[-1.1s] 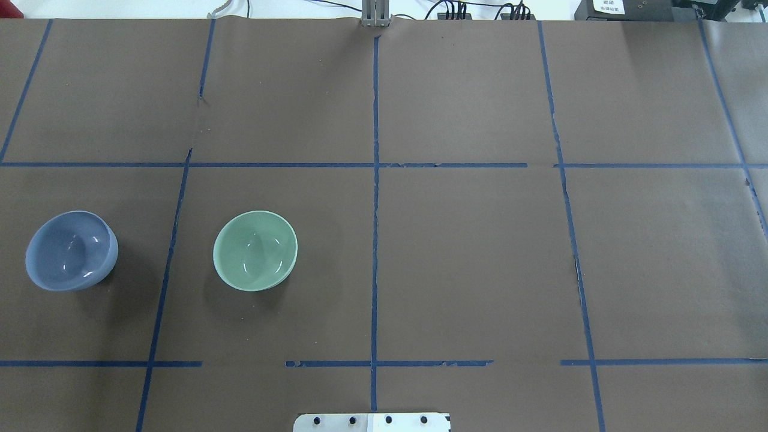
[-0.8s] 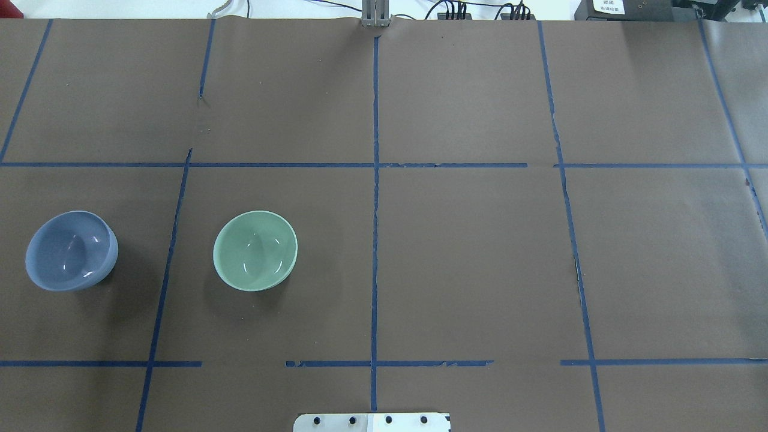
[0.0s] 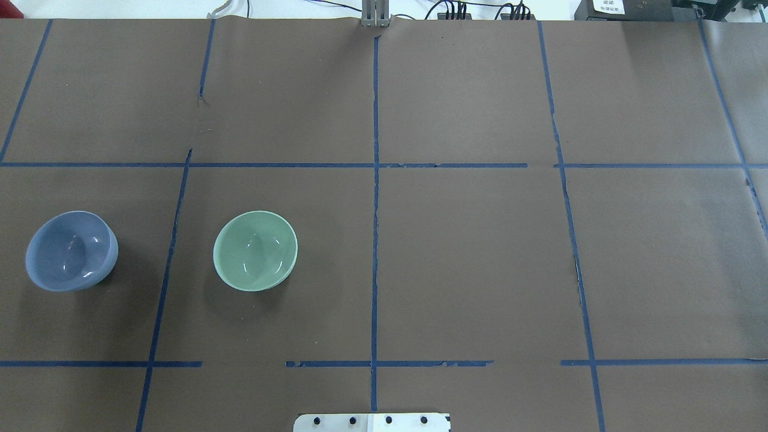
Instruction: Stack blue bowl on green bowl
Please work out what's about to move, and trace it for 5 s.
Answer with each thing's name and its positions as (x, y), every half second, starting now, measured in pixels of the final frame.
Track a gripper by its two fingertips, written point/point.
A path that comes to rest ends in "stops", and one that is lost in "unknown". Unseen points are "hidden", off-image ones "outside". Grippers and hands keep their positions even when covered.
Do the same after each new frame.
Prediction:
blue bowl: (72, 251) (72, 251) (72, 251) (76, 242) (80, 233) (109, 213) (166, 187) (246, 218) (253, 227) (253, 235) (254, 241)
robot's left gripper: outside outside/(2, 213) (9, 226)/(53, 228) (28, 236)/(57, 238) (44, 235)/(46, 235) (42, 208)/(44, 208) (125, 199)/(128, 198) (205, 232)/(207, 232) (214, 238)/(216, 237) (204, 249)/(206, 248) (212, 258)/(214, 257)

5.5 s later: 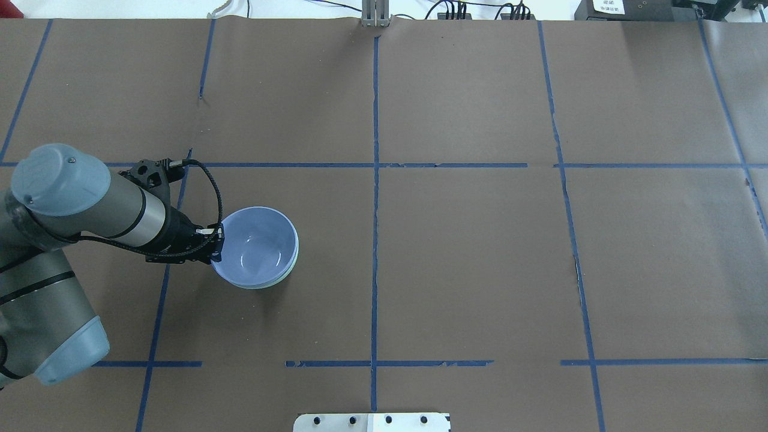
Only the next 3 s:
robot's left gripper: (211, 258)/(217, 257) (192, 256)/(226, 248) (89, 225)/(136, 227) outside outside outside outside

